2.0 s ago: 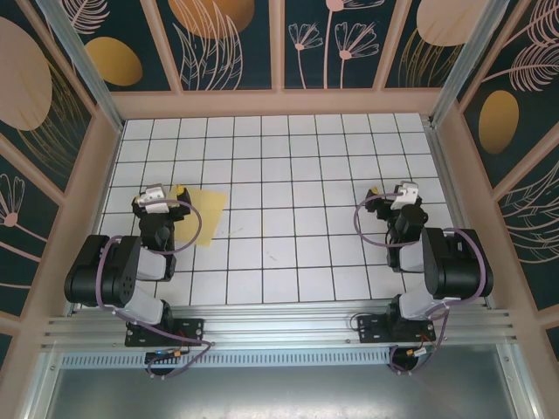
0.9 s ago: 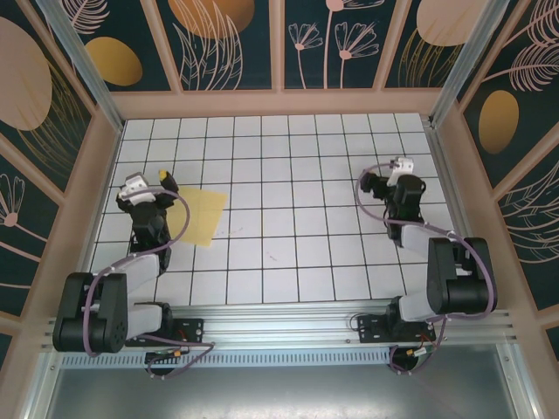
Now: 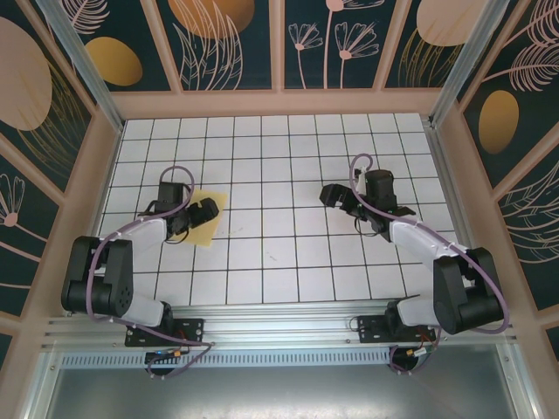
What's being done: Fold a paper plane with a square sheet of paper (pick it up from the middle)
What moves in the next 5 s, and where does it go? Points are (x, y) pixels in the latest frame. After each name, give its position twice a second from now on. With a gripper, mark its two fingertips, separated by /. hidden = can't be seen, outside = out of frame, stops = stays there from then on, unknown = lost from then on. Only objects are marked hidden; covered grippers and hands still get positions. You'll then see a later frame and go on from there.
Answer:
yellow square paper sheet: (191, 216) (212, 218) (271, 220) (283, 220) (290, 220) (298, 221) (300, 221) (300, 221) (300, 221) (295, 220) (284, 216)
robot's left gripper: (190, 221)/(213, 210) (221, 229)/(242, 219) (291, 231)/(312, 222) (251, 211)/(274, 197) (215, 220)/(240, 207) (214, 219)/(240, 208) (213, 221)/(240, 211) (212, 225)/(239, 215) (212, 225)/(239, 215) (212, 225)/(239, 215) (219, 224)/(245, 215)
robot's right gripper: (323, 193)/(346, 201) (328, 202)/(352, 211) (341, 202)/(365, 214) (313, 214)/(328, 220) (279, 233)/(294, 235) (304, 232)/(320, 234) (286, 211)/(310, 210) (288, 220)/(314, 217) (290, 220)/(312, 218) (288, 213)/(299, 212) (286, 216)/(295, 219)

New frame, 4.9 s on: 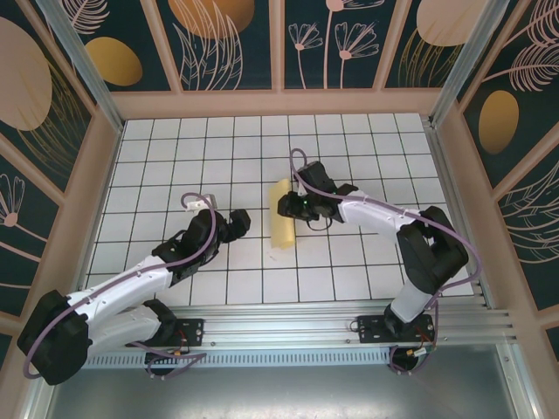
yellow square paper sheet: (282, 214) (293, 226) (299, 227) stops
robot's left gripper: (216, 224)/(243, 214) (233, 225)/(258, 218) (248, 226)/(265, 222) (254, 227)/(269, 223) (255, 227)/(270, 222) (257, 226)/(271, 222) (257, 226)/(271, 222) (257, 227)/(271, 223) (259, 226)/(271, 222) stops
robot's right gripper: (280, 209)/(289, 211) (295, 221)/(310, 225) (302, 222)/(315, 225) (305, 226)/(318, 229) stops

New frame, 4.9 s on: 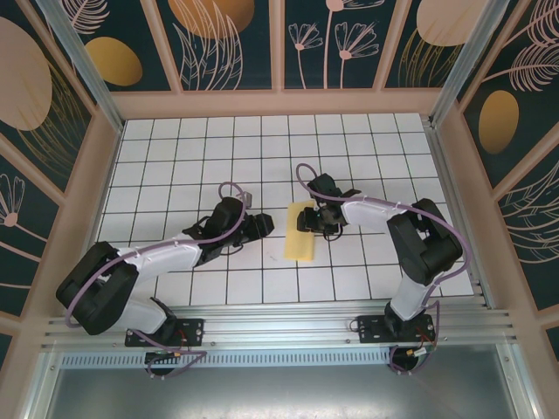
robot's left gripper: (262, 226)/(272, 223) (281, 222)/(281, 222) (291, 222)/(291, 222) (290, 227)/(290, 227) stops
robot's right gripper: (302, 227)/(316, 229) (302, 227)/(316, 229) (302, 227)/(316, 229) (302, 228)/(316, 229) (301, 223)/(318, 226) (304, 220)/(308, 221) (309, 232)/(313, 234) (308, 228)/(312, 230) (308, 241)/(313, 242) (306, 236)/(311, 238) (309, 247)/(313, 249)

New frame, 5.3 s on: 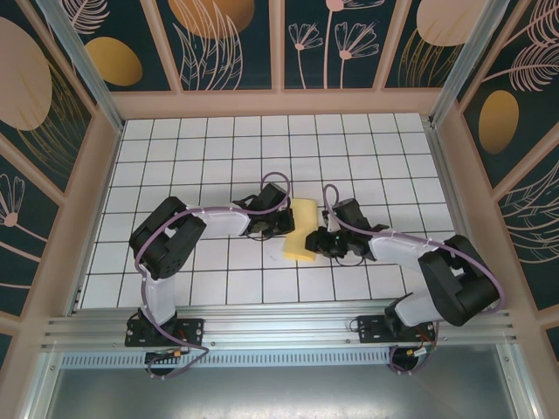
robot's right gripper: (306, 246)/(310, 248) (308, 254)/(313, 255) (306, 254)/(310, 255) (311, 229)/(315, 231) (311, 233)/(316, 235) (308, 215)/(313, 217) (311, 221)/(316, 224) (310, 214)/(315, 217) (309, 201)/(314, 204) (311, 206)/(316, 209) (314, 202)/(319, 204)

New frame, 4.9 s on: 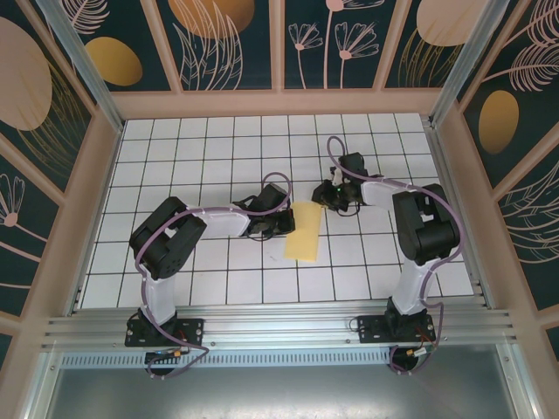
robot's left gripper: (291, 227)/(291, 227) (291, 227)/(291, 227) (291, 227)/(291, 227) (291, 227)/(291, 227) (291, 227)/(291, 227) (291, 227)/(291, 227) (291, 227)/(291, 227) (291, 227)/(291, 227) (274, 223)/(281, 221) (266, 230)/(276, 226) (262, 230)/(272, 225)
robot's right gripper: (314, 200)/(319, 202) (315, 203)/(320, 206) (314, 200)/(319, 203) (314, 206)/(319, 209) (307, 226)/(312, 228) (306, 232)/(312, 234) (306, 242)/(312, 245) (307, 253)/(313, 255) (316, 241)/(326, 245) (318, 237)/(330, 242) (314, 236)/(325, 240)

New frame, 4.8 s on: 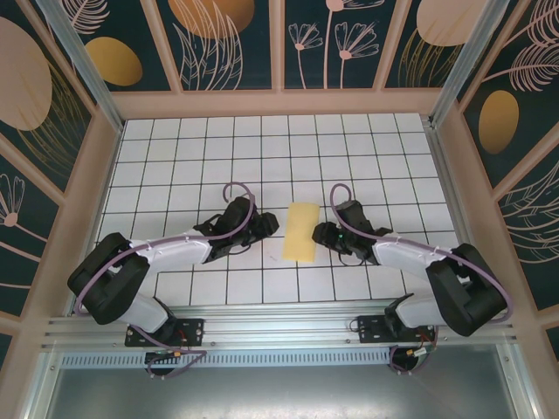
robot's left gripper: (264, 227)/(275, 223) (260, 232)/(270, 226) (258, 233)/(269, 226) (255, 231)/(266, 223) (256, 231)/(267, 224) (256, 229)/(268, 223) (265, 229)/(276, 223) (273, 227)/(284, 222) (274, 232)/(285, 226) (279, 232)/(289, 226) (281, 232)/(292, 227)
robot's right gripper: (316, 235)/(328, 239) (314, 236)/(324, 241) (313, 235)/(324, 239) (311, 233)/(322, 237) (311, 233)/(321, 237) (316, 226)/(326, 229) (316, 224)/(323, 227) (308, 226)/(315, 229) (310, 230)/(317, 234) stops

